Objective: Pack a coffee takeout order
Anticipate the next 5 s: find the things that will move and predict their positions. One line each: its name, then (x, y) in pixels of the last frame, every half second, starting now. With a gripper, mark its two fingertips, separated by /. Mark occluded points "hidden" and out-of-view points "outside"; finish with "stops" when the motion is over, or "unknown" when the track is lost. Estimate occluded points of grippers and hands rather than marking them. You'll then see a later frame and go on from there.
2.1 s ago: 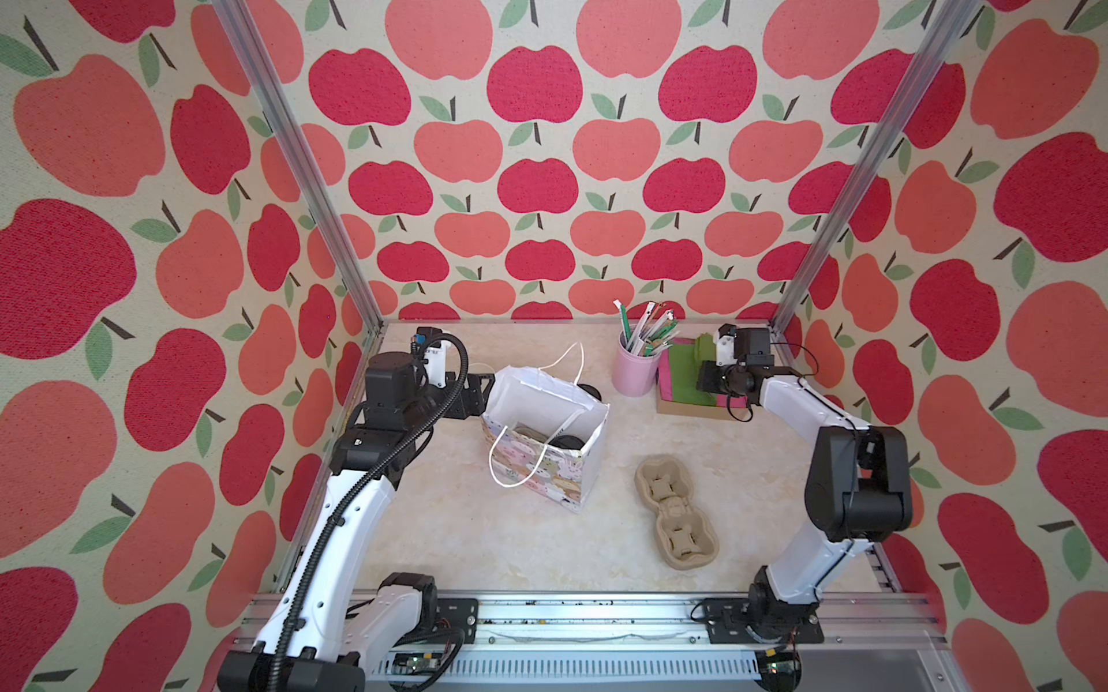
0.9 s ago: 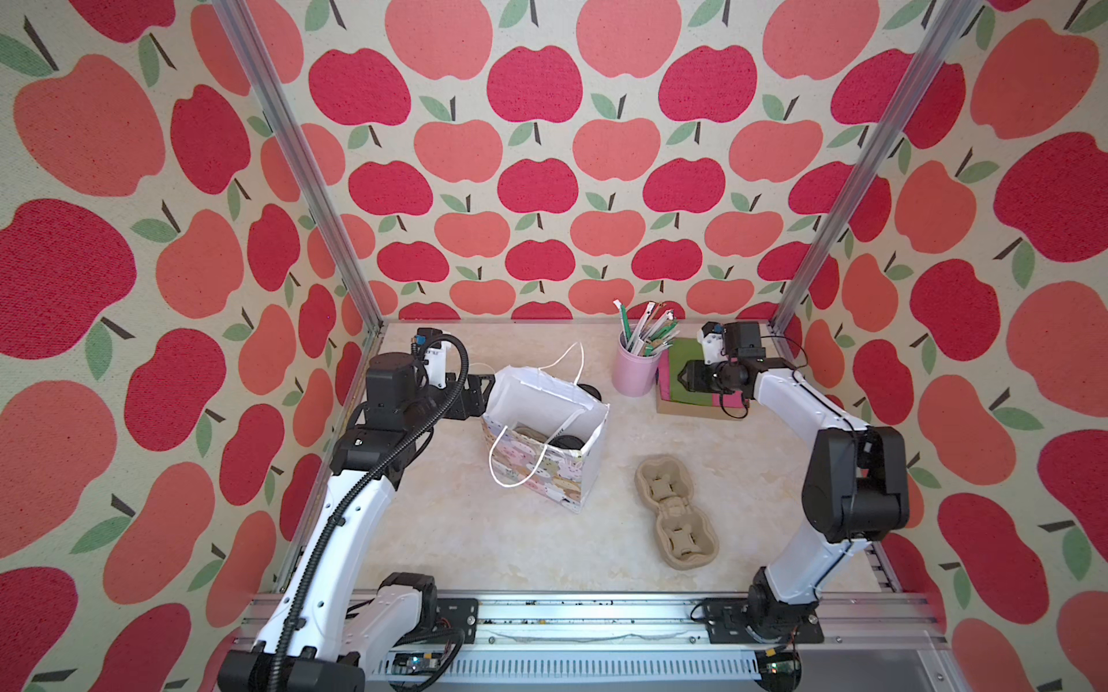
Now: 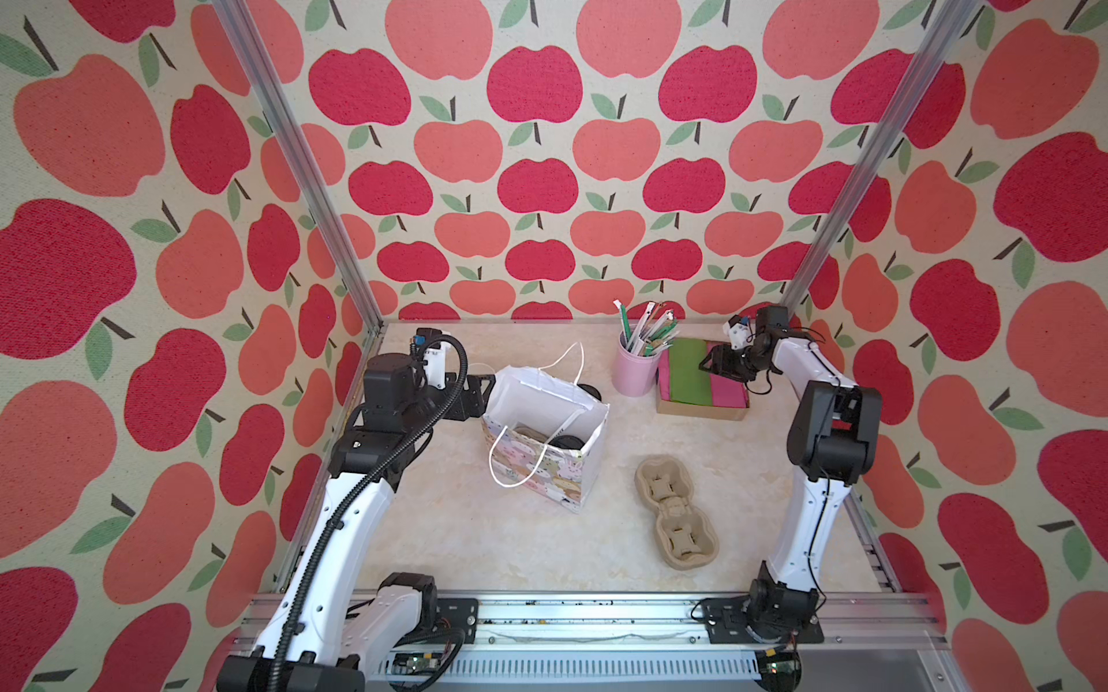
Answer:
green napkin: (691, 372) (691, 372) (691, 371) (695, 359) (712, 322) (671, 291) (577, 310) (532, 347) (518, 375) (521, 383) (527, 385)
robot's right gripper: (700, 366)/(717, 372) (696, 368)/(709, 371) (699, 374)/(704, 374) (706, 359)/(707, 359) (727, 323)/(729, 323) (703, 286)/(704, 286) (600, 309)/(600, 308) (548, 344)/(549, 343) (542, 359)/(543, 358) (542, 370)/(543, 369) (553, 363)/(555, 363)

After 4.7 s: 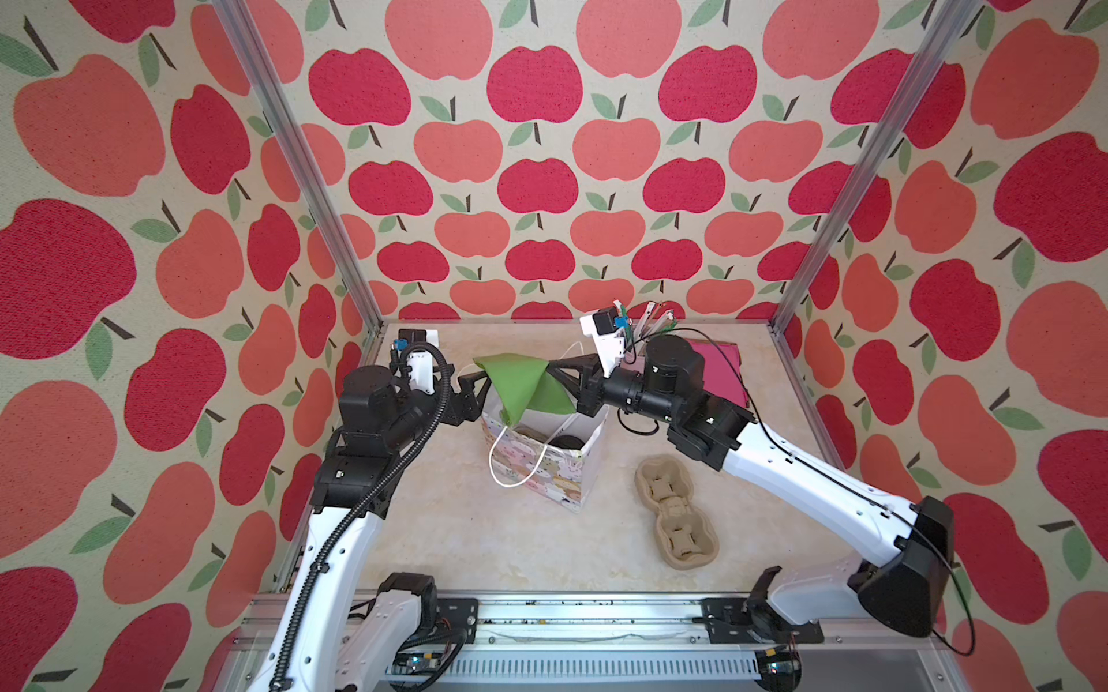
green napkin: (523, 384) (530, 386) (526, 398) (531, 409) (535, 419) (532, 426) stops
robot's left gripper: (453, 367)/(491, 373) (428, 363)/(471, 367) (425, 364)/(470, 367) (426, 365)/(470, 368) (427, 365)/(471, 367) (427, 365)/(471, 367) (434, 367)/(476, 369) (467, 376)/(496, 377) (483, 383)/(498, 383) (497, 382)/(503, 383) (500, 386)/(502, 386)
robot's right gripper: (548, 366)/(548, 365) (553, 365)/(554, 364) (547, 377)/(547, 376) (547, 391)/(550, 389) (548, 400)/(558, 393) (546, 401)/(559, 390) (549, 396)/(569, 380) (586, 396)/(617, 365) (605, 445)/(635, 413) (612, 429)/(647, 407) (603, 424)/(638, 407)

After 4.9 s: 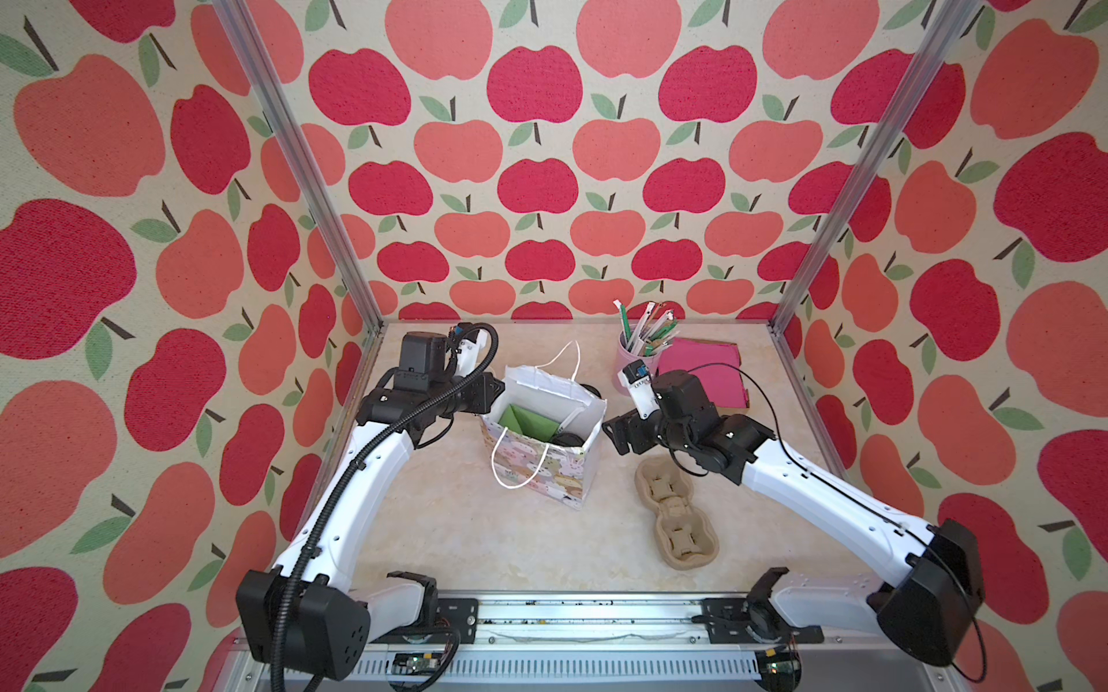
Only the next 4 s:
robot's left gripper: (501, 386)/(504, 386) (496, 387)/(498, 387) (485, 388)/(496, 387) (443, 377)/(473, 375) (379, 402)/(416, 384) (369, 435)/(406, 411) (379, 418)/(421, 402) (396, 442)/(437, 430) (401, 415)/(442, 406)
robot's right gripper: (603, 426)/(638, 408) (596, 410)/(631, 395) (585, 404)/(619, 390) (609, 389)/(647, 372) (704, 388)/(752, 390) (736, 421)/(782, 433) (715, 414)/(759, 417) stops

